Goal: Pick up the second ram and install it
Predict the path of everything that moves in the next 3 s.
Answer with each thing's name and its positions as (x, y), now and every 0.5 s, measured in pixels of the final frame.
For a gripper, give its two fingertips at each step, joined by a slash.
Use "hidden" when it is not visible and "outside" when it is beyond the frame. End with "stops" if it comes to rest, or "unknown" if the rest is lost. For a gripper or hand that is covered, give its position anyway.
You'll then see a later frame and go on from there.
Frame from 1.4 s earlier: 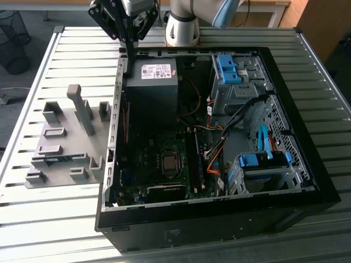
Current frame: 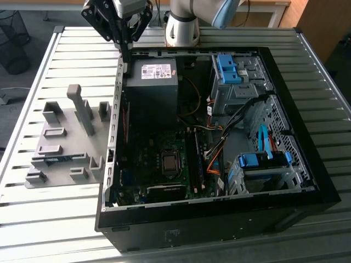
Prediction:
black robot gripper: (125, 62)/(128, 62) (123, 63)/(126, 63) (121, 64)/(124, 64) (120, 65)/(122, 65) (117, 65)/(120, 65) (114, 65)/(117, 65) (111, 66)/(114, 66)

